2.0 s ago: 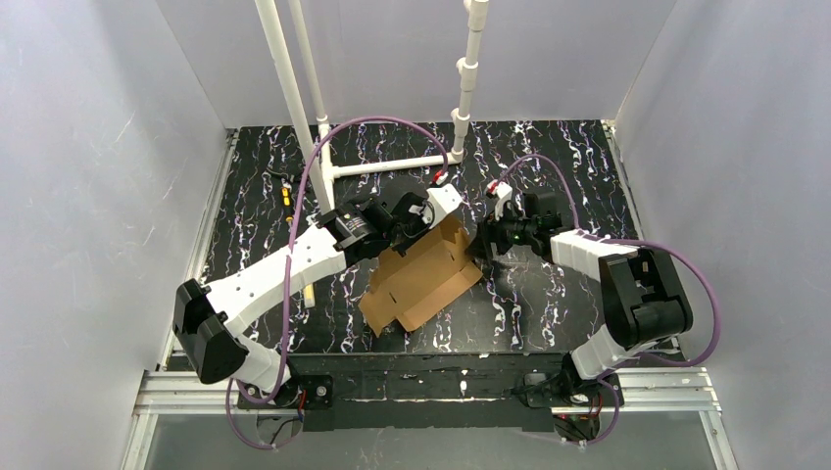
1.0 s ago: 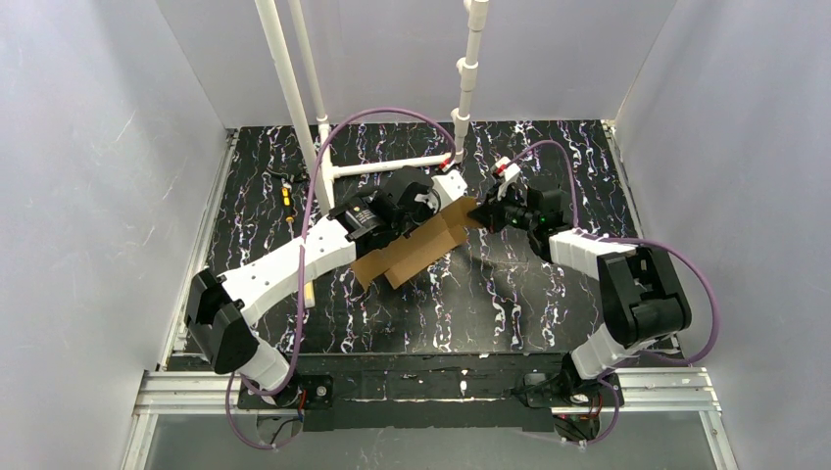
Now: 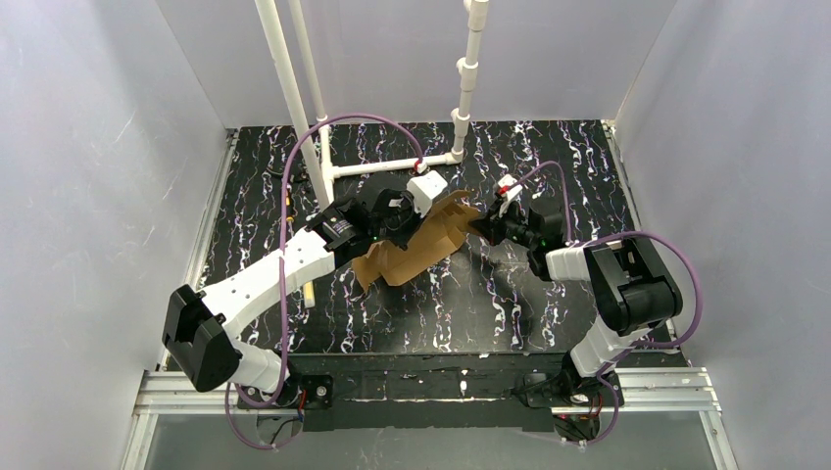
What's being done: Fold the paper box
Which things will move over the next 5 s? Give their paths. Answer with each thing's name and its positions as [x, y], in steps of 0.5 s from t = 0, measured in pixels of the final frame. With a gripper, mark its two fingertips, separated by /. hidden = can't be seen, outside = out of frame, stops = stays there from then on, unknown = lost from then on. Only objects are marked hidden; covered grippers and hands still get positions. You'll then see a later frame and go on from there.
robot's left gripper: [420, 224]/[420, 224] [421, 232]/[421, 232] [414, 227]/[414, 227] [408, 224]/[408, 224] [410, 225]/[410, 225] [408, 230]/[408, 230] stops
robot's right gripper: [470, 220]/[470, 220] [468, 225]/[468, 225] [468, 228]/[468, 228] [468, 229]/[468, 229] [467, 235]/[468, 234] [463, 246]/[467, 238] [473, 235]/[479, 218] [465, 204]/[469, 201] [445, 203]/[448, 199] [444, 220]/[447, 215] [448, 233]/[450, 225]

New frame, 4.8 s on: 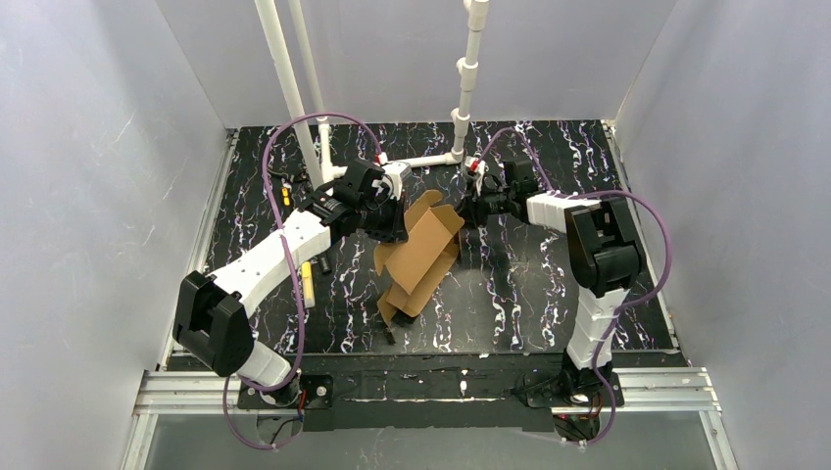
brown cardboard box: [418, 254] [418, 256] [417, 261] [417, 264] [420, 271] [421, 273] [421, 270] [422, 266] [423, 262] stops
robot's right gripper: [446, 224]/[448, 218] [450, 237]/[451, 228] [456, 246]/[457, 233] [459, 251]/[460, 236] [464, 265]/[461, 248] [455, 265]/[457, 251] [452, 259]/[458, 246] [452, 244]/[452, 243] [450, 238]/[453, 233] [449, 233]/[449, 233] [452, 239]/[457, 233]

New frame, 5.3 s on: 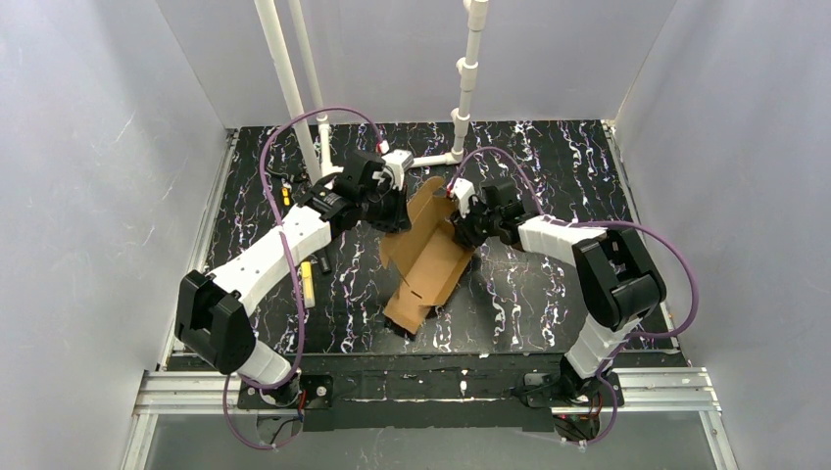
brown cardboard box: [425, 256] [420, 238] [418, 244] [414, 259] [422, 262] [432, 261] [431, 272] [443, 273] [449, 274] stops
robot's left gripper: [410, 223]/[410, 223] [409, 208]/[409, 208] [405, 192]/[405, 192] [429, 253]/[429, 253] [430, 235]/[430, 235] [416, 239]/[416, 239] [431, 246]/[431, 246] [427, 251]/[436, 250] [390, 241]/[410, 242] [401, 259]/[403, 258] [429, 258]/[429, 258]
robot's right gripper: [454, 238]/[459, 231] [455, 224]/[465, 214] [479, 209]/[491, 195] [487, 216]/[500, 207] [483, 229]/[494, 218] [501, 242]/[511, 228] [480, 246]/[485, 243] [481, 246]/[487, 244] [484, 246]/[491, 243] [486, 249]/[492, 248] [473, 248]/[478, 248]

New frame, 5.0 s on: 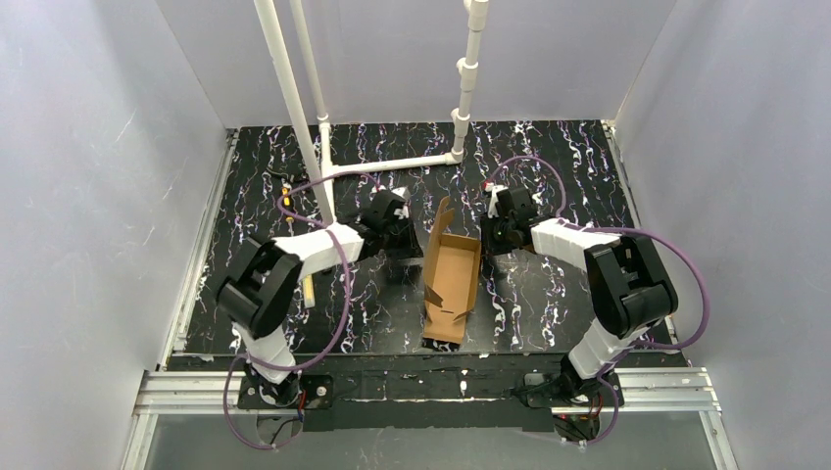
brown cardboard box: [449, 274] [458, 276] [461, 277] [461, 277] [459, 278] [434, 257] [435, 213] [440, 205] [440, 205] [440, 206] [441, 218]
robot's left gripper: [421, 253]/[422, 253] [434, 257]/[434, 257] [421, 259]/[427, 259] [400, 251]/[415, 253] [382, 261]/[406, 264] [372, 261]/[399, 264] [367, 270]/[397, 264] [367, 258]/[392, 254] [368, 254]/[390, 247] [351, 259]/[378, 250] [364, 259]/[385, 254]
robot's right gripper: [480, 250]/[485, 250] [468, 244]/[472, 243] [485, 238]/[497, 234] [462, 236]/[473, 209] [452, 255]/[453, 234] [460, 230]/[460, 230] [475, 225]/[490, 221] [494, 214]/[521, 197] [448, 274]/[443, 241] [441, 264]/[438, 247] [446, 267]/[446, 267]

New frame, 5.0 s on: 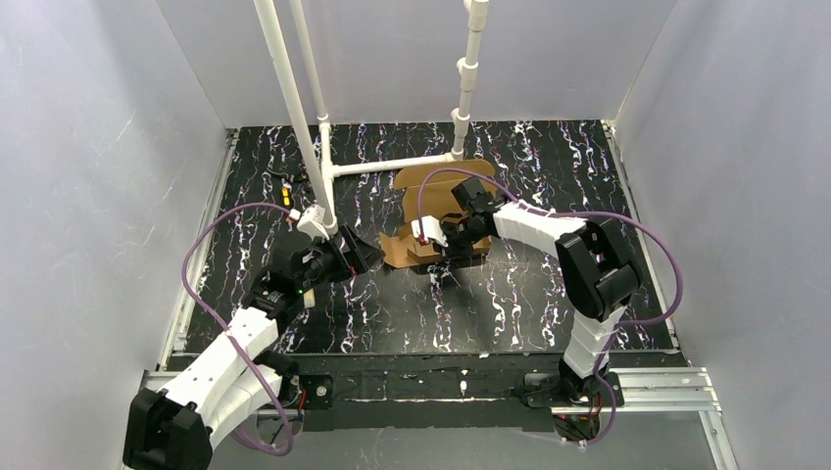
brown cardboard box: [440, 216] [444, 249] [442, 254] [441, 254] [443, 255] stops
robot's left gripper: [359, 258]/[382, 253] [372, 265]/[389, 259] [391, 276]/[406, 270] [396, 270]/[403, 268] [393, 271]/[393, 271] [401, 274]/[401, 274] [415, 279]/[415, 279] [418, 277]/[418, 277] [424, 269]/[424, 269] [424, 270]/[424, 270] [405, 276]/[406, 276]
robot's right gripper: [442, 258]/[442, 257] [451, 293]/[451, 293] [453, 308]/[449, 295] [454, 308]/[448, 293] [451, 304]/[448, 293] [450, 302]/[448, 295] [447, 306]/[446, 303] stops

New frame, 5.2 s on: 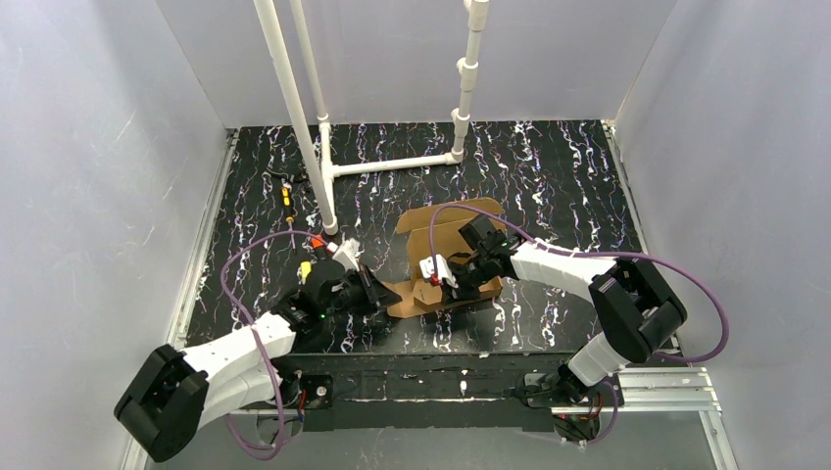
robot's left gripper: [401, 298]/[401, 298] [421, 307]/[421, 307] [427, 301]/[427, 301] [404, 282]/[404, 282] [404, 271]/[404, 271] [416, 281]/[416, 281] [420, 276]/[420, 276] [420, 274]/[420, 274] [406, 277]/[406, 277] [383, 261]/[404, 262] [401, 251]/[407, 251]

